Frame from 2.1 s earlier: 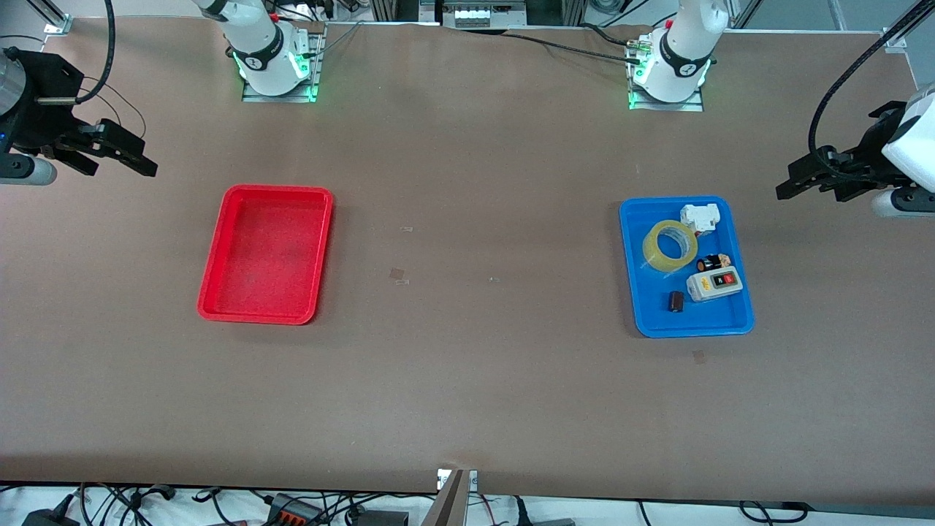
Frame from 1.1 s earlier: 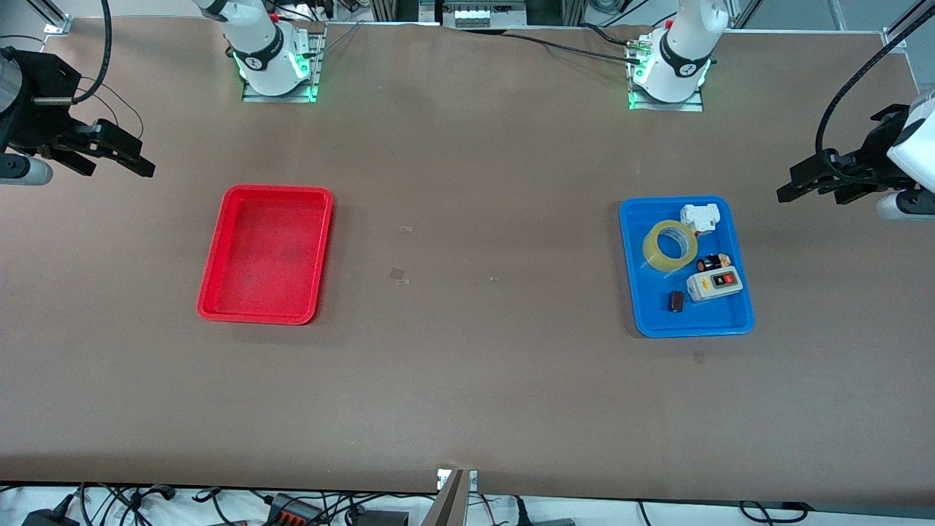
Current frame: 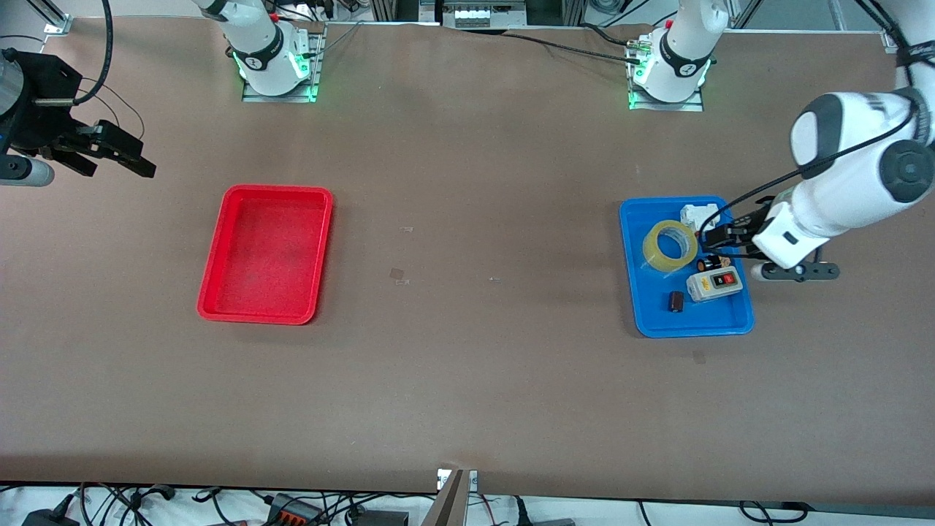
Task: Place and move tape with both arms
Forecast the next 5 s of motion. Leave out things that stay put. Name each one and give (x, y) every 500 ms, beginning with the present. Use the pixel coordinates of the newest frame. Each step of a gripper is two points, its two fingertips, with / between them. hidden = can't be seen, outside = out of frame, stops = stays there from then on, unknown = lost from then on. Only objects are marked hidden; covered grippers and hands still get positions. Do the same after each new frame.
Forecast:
yellow tape roll: (669, 245) (669, 245) (669, 245) (669, 245) (669, 245) (666, 245) (666, 246) (673, 246) (657, 235) (600, 222) (527, 213)
robot's left gripper: (708, 247)/(752, 247) (685, 248)/(725, 248) (676, 245)/(714, 245) (671, 243)/(708, 242) (669, 243)/(701, 242) (677, 243)/(691, 243) (680, 245)/(690, 245) (687, 245)/(696, 245) (690, 235)/(700, 235) (608, 209)/(619, 209) (533, 187)/(543, 186)

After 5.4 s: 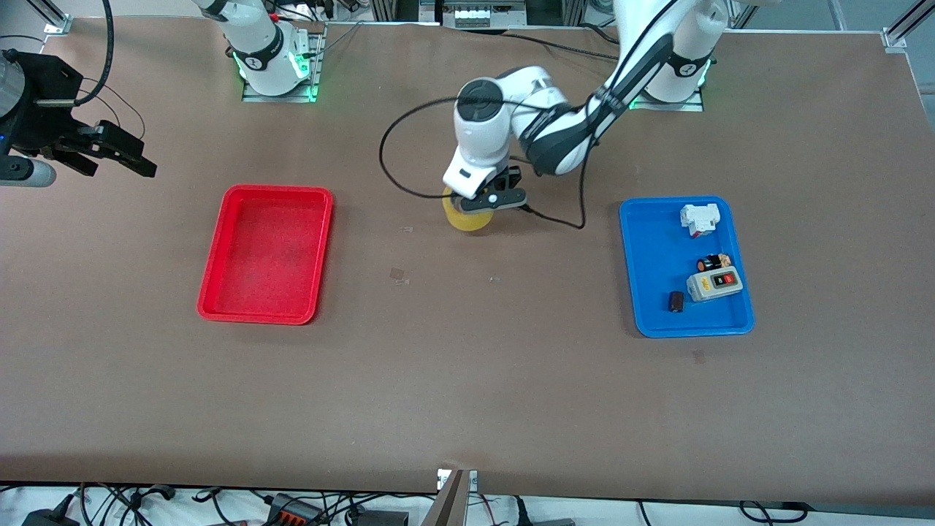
yellow tape roll: (469, 206) (460, 217) (451, 228) (446, 235) stops
robot's left gripper: (483, 197)/(492, 196) (466, 220)/(474, 217) (455, 222)/(464, 219) (444, 230)/(475, 218) (474, 254)/(509, 234) (517, 259)/(554, 233) (603, 271)/(645, 246) (694, 259)/(743, 236) (779, 237)/(829, 221) (791, 217)/(847, 206) (780, 215)/(835, 206)
robot's right gripper: (87, 166)/(144, 168) (87, 166)/(144, 169) (87, 166)/(144, 169) (87, 166)/(145, 169) (93, 166)/(150, 168) (150, 173)/(207, 172) (242, 187)/(296, 182) (334, 202)/(383, 199) (389, 217)/(432, 216) (403, 221)/(441, 220) (410, 231)/(447, 228)

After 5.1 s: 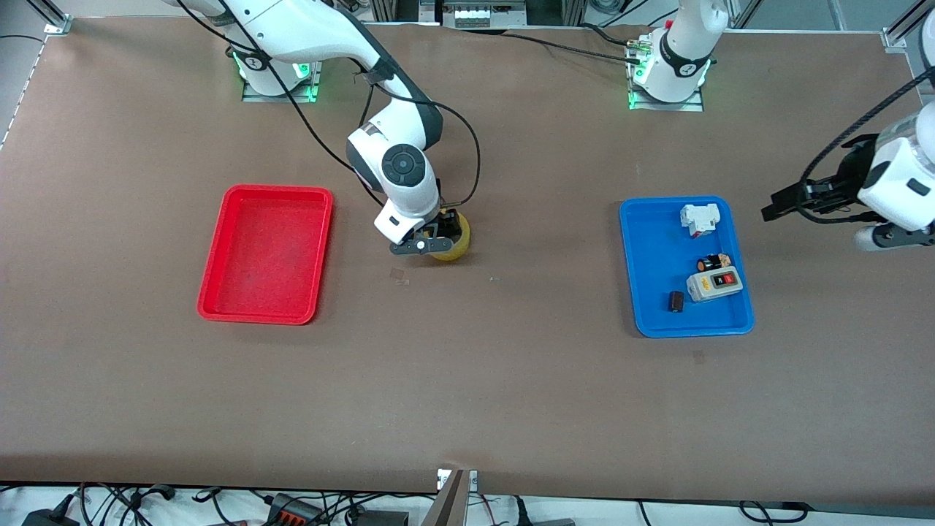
yellow tape roll: (446, 235) (446, 235) (432, 237) (355, 244) (297, 242) (267, 242) stops
robot's left gripper: (772, 213)/(827, 206) (757, 211)/(812, 206) (755, 211)/(810, 206) (754, 211)/(810, 206) (753, 211)/(808, 206) (750, 210)/(806, 206) (748, 210)/(803, 206) (747, 210)/(802, 206) (747, 206)/(802, 202) (751, 198)/(807, 198) (753, 197)/(809, 197)
robot's right gripper: (410, 233)/(446, 230) (418, 236)/(436, 234) (417, 233)/(425, 233) (316, 243)/(324, 243) (251, 241)/(259, 241) (243, 243)/(250, 242) (243, 248)/(256, 247) (212, 265)/(250, 261) (185, 267)/(227, 264) (129, 246)/(179, 244) (74, 211)/(133, 208)

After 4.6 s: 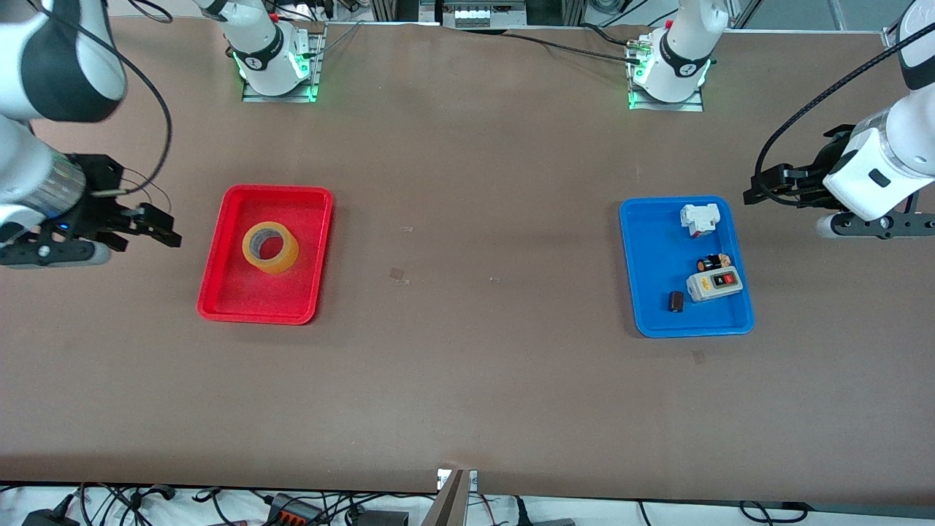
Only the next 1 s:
robot's right gripper: (120, 243)/(171, 240) (71, 201)/(131, 201) (75, 158)/(136, 159)

